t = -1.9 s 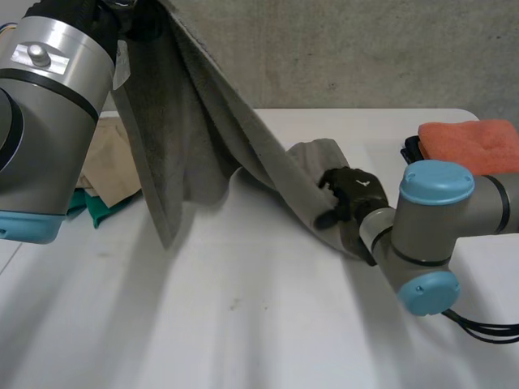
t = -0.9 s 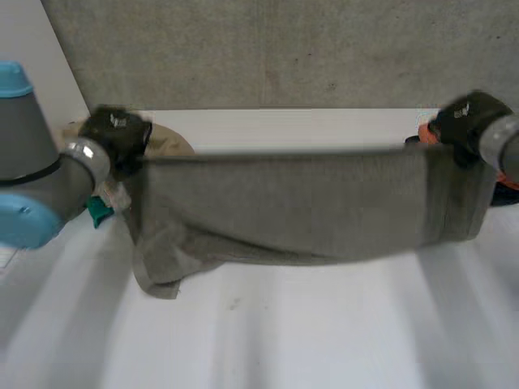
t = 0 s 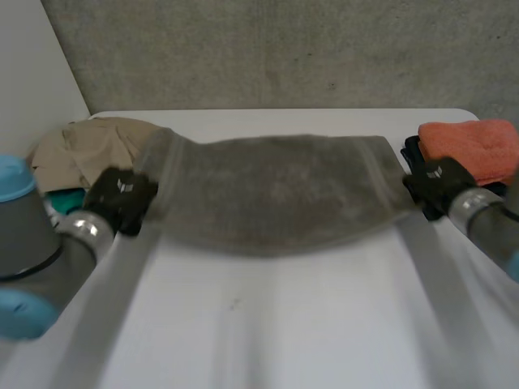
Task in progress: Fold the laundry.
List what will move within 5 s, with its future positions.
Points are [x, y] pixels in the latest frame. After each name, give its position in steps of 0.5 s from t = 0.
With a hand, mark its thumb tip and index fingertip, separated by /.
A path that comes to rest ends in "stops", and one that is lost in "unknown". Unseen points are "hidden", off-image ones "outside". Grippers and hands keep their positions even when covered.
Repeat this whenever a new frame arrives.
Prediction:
grey towel: [276, 190] [294, 255] [290, 246] [285, 236] [279, 236] [271, 243] [268, 246] [263, 250] [256, 259] [257, 260] [252, 257]
left robot hand: [139, 223]/[152, 199] [130, 261]/[147, 239] [146, 245]/[165, 202] [163, 229]/[184, 165] [161, 223]/[182, 148] [147, 225]/[167, 146] [152, 224]/[174, 143] [162, 222]/[186, 138] [191, 236]/[209, 153] [239, 255]/[255, 175] [247, 243]/[277, 163]
right robot hand: [425, 212]/[409, 194] [461, 243]/[440, 224] [456, 251]/[436, 227] [452, 258]/[432, 230] [372, 263]/[353, 239] [242, 267]/[224, 251] [274, 268]/[258, 250] [299, 275]/[282, 254] [247, 278]/[224, 237] [298, 264]/[273, 199] [284, 269]/[261, 218]

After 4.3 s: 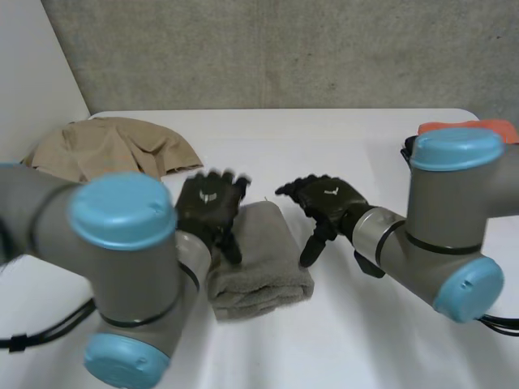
grey towel: [259, 261] [254, 258] [249, 256] [243, 253] [252, 248] [261, 243] [271, 229] [295, 189] [331, 195] [335, 196] [366, 185]
left robot hand: [236, 259]/[247, 180] [244, 247]/[268, 167] [251, 236]/[290, 155] [259, 224]/[312, 143] [256, 224]/[309, 144] [253, 224]/[305, 145] [250, 223]/[302, 144] [246, 218]/[298, 138] [245, 220]/[295, 139] [245, 224]/[295, 144] [246, 220]/[296, 138]
right robot hand: [304, 263]/[277, 192] [290, 267]/[265, 210] [275, 271]/[254, 229] [261, 276]/[242, 247] [280, 276]/[257, 242] [300, 277]/[273, 237] [310, 255]/[285, 213] [317, 185]/[303, 153] [351, 216]/[337, 179] [354, 226]/[337, 185] outside

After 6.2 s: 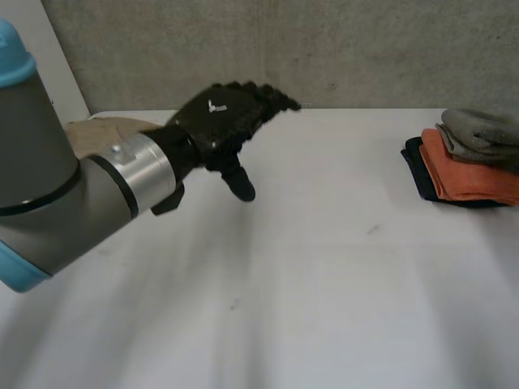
khaki shorts: [107, 158] [107, 158] [120, 136] [261, 212] [261, 211] [242, 201] [258, 195] [307, 228] [303, 225] [299, 221] [296, 213]
green cloth: hidden [93, 194] [95, 186] [132, 172] stops
left robot hand: [249, 197]/[298, 107] [77, 147]/[85, 81] [89, 96]/[96, 78] [285, 216]/[306, 157] [217, 290]/[236, 222] [196, 231]/[207, 209] [249, 102]/[265, 68] [345, 204]/[383, 123] [284, 221]/[306, 172] [232, 223]/[241, 196] [219, 162]/[226, 121]
right robot hand: outside [363, 225]/[326, 161] [374, 261]/[335, 195] [408, 231]/[381, 159] [377, 270]/[344, 196] [374, 267]/[343, 193] [392, 250]/[365, 174] [436, 211]/[418, 139] [418, 228]/[397, 182] [400, 231]/[379, 203] [387, 176]/[373, 131]

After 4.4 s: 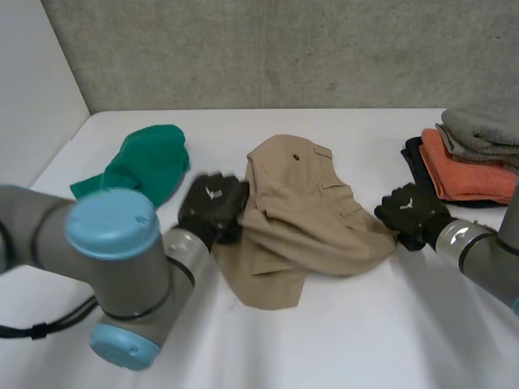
khaki shorts: [300, 223] [296, 214] [293, 206] [291, 217] [290, 220] [290, 218] [297, 226] [307, 233] [300, 201] [305, 211] [312, 215]
left robot hand: [235, 235]/[244, 211] [222, 174]/[229, 136] [208, 113]/[213, 60] [208, 148]/[216, 72] [204, 271]/[213, 215] [212, 287]/[218, 266] [210, 257]/[220, 240] [213, 211]/[228, 190] [223, 144]/[235, 111] [228, 157]/[247, 77] [224, 181]/[239, 100]
right robot hand: [403, 241]/[380, 217] [389, 187]/[374, 146] [376, 132]/[368, 74] [400, 170]/[374, 110] [409, 262]/[379, 224] [406, 255]/[387, 231] [418, 233]/[398, 214] [417, 210]/[398, 191] [395, 174]/[383, 145] [415, 225]/[395, 182] [406, 222]/[391, 203]

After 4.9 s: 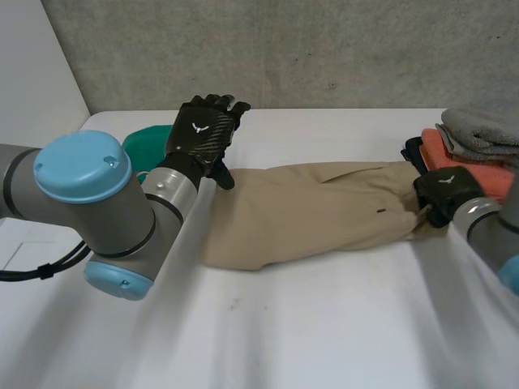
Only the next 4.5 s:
grey towel: [485, 139] [485, 139] [485, 139] [485, 139] [485, 139] [485, 139] [485, 140] [486, 145] [487, 149] [487, 152]
khaki shorts: [318, 212] [289, 224] [272, 231] [272, 231] [272, 231] [263, 222] [271, 208] [352, 175] [432, 142] [480, 122]
left robot hand: [230, 186]/[247, 106] [199, 165]/[208, 76] [191, 155]/[198, 64] [217, 163]/[233, 77] [243, 170]/[268, 90] [257, 181]/[296, 99] [268, 190]/[319, 106] [272, 189]/[324, 102] [277, 188]/[329, 99] [279, 188]/[332, 96]
right robot hand: [432, 220]/[422, 203] [301, 232]/[268, 203] [241, 236]/[196, 194] [287, 227]/[249, 172] [333, 218]/[302, 151] [309, 222]/[289, 174] [290, 224]/[277, 193] outside outside outside

